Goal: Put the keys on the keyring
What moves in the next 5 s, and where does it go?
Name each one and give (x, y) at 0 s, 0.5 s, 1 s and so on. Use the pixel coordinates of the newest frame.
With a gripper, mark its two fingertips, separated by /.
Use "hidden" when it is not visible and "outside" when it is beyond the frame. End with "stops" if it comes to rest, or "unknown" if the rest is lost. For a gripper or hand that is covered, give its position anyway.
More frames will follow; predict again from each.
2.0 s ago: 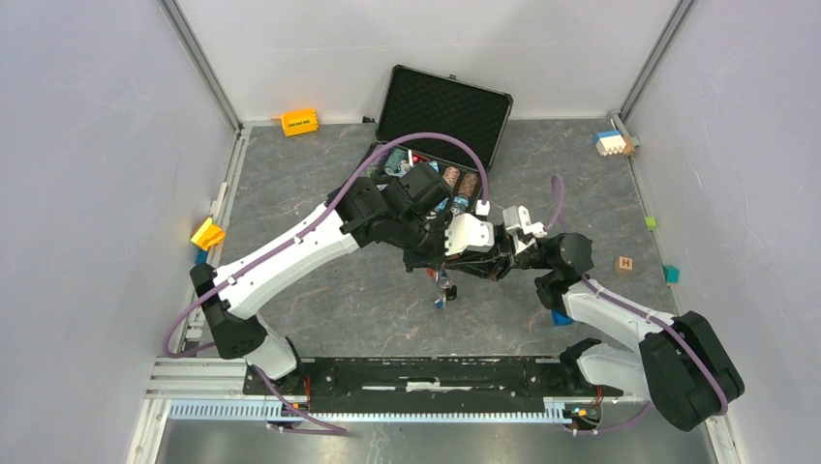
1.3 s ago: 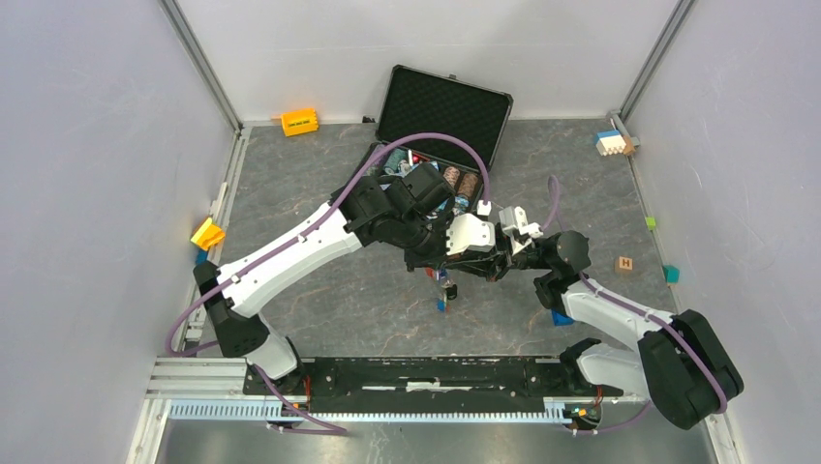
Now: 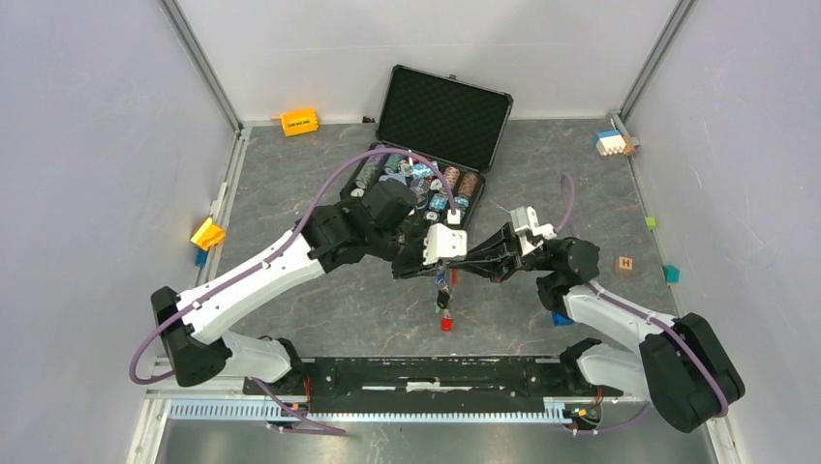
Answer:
red-handled keyring with tagged keys: (445, 287) (448, 286) (449, 285) (447, 285) (445, 285) (445, 280) (444, 275) (442, 279) (440, 277) (442, 278) (430, 273)
robot's left gripper: (436, 261)/(436, 274) (440, 277)/(437, 291) (444, 270)/(442, 287) (446, 269)/(445, 283) (446, 273)/(446, 278) (441, 278)/(441, 278) (438, 275)/(438, 275) (431, 268)/(431, 268) (431, 263)/(431, 263) (427, 267)/(427, 267) (429, 256)/(429, 256)

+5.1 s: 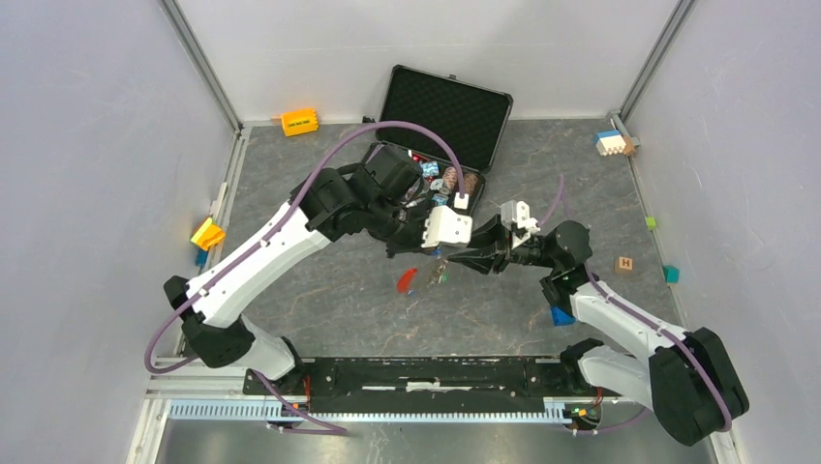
red-handled keyring with tagged keys: (427, 272) (468, 253) (440, 284) (424, 296) (414, 300) stops
robot's left gripper: (432, 251)/(432, 251) (470, 227)/(470, 227) (408, 293)/(408, 293) (379, 312)/(379, 312) (358, 325)/(358, 325) (354, 306)/(354, 329) (348, 242)/(361, 274) (305, 191)/(338, 208) (286, 197)/(323, 206) (276, 206)/(315, 216) (275, 211)/(315, 222)
robot's right gripper: (448, 254)/(449, 242) (486, 197)/(494, 186) (501, 195)/(512, 185) (504, 197)/(515, 188) (503, 199)/(514, 190) (502, 200)/(514, 190) (499, 205)/(526, 183) (505, 202)/(537, 178) (510, 209)/(543, 189) (526, 220)/(562, 200) (529, 222)/(566, 202)

